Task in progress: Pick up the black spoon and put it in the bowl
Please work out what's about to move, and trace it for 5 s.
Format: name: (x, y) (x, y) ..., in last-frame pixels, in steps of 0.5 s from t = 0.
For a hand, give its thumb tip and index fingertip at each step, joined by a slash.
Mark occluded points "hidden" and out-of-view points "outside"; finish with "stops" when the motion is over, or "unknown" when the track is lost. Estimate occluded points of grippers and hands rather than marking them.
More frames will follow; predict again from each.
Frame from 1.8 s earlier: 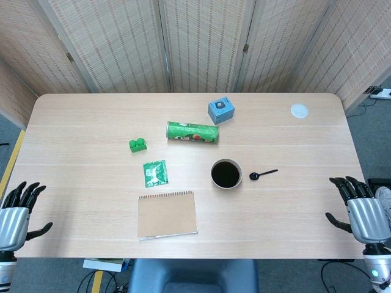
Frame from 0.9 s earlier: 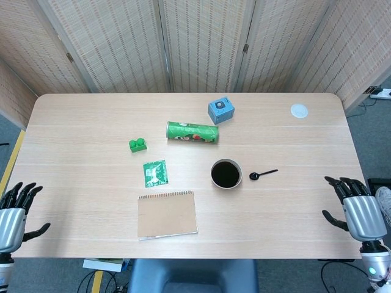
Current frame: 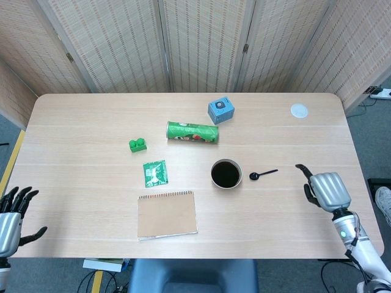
black spoon: (261, 175) (261, 175) (261, 175) (261, 175) (263, 174) (267, 178) (268, 179) (265, 180) (263, 187) (263, 193) (264, 193)
left hand: (46, 228)/(38, 191) (45, 230)/(37, 193) (43, 230)/(35, 193) (41, 230)/(33, 194) (41, 230)/(33, 194) (42, 231)/(34, 195) (40, 232)/(31, 196) stops
right hand: (305, 185)/(296, 165) (280, 184)/(268, 172) (269, 185)/(259, 174) (264, 185)/(254, 176) (266, 190)/(255, 179) (278, 195)/(266, 184) (277, 196)/(265, 186) (278, 200)/(267, 189) (283, 200)/(271, 190) (282, 195)/(270, 185) (272, 195)/(261, 187)

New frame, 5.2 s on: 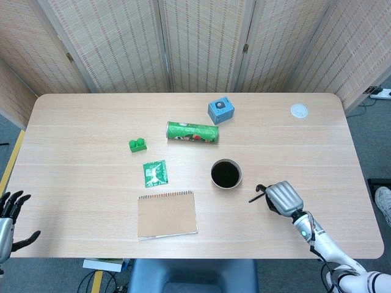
black spoon: (264, 193) (264, 193) (264, 193) (264, 193) (264, 193) (264, 193) (264, 194) (264, 194) (264, 193) (264, 189) (256, 184)
right hand: (267, 196)/(257, 190) (253, 216)/(255, 191) (265, 206)/(257, 189) (258, 204)/(254, 197) (258, 203)/(254, 196) (257, 202)/(254, 195) (256, 201)/(254, 195) (255, 200)/(253, 196) (256, 199)/(253, 195) (256, 195)/(253, 190) (248, 189)/(245, 184)

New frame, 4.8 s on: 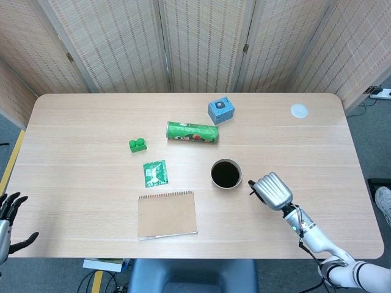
black spoon: (262, 186) (246, 180) (231, 176) (227, 175) (228, 172) (227, 172) (228, 177) (226, 172) (224, 174) stops
right hand: (255, 192)/(252, 186) (238, 185)/(235, 180) (226, 182)/(221, 175) (223, 181)/(218, 174) (224, 178)/(220, 170) (223, 178)/(219, 170) (223, 184)/(219, 176) (221, 178)/(217, 169) (220, 181)/(215, 173) (225, 182)/(221, 174) (224, 181)/(219, 173)

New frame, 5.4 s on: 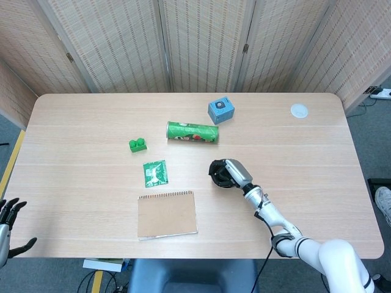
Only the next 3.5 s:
black spoon: (221, 176) (231, 177) (226, 171) (225, 178) (232, 175) (222, 174) stops
left hand: (36, 238)/(27, 202) (38, 237)/(29, 201) (36, 237)/(26, 201) (36, 237)/(26, 201) (37, 237)/(27, 201) (39, 236)/(29, 200) (43, 234)/(34, 198) (48, 233)/(40, 197)
right hand: (218, 183)/(213, 175) (228, 184)/(223, 176) (222, 178)/(218, 169) (222, 186)/(217, 178) (229, 181)/(224, 173) (230, 178)/(224, 161) (257, 180)/(250, 158) (283, 184)/(276, 162)

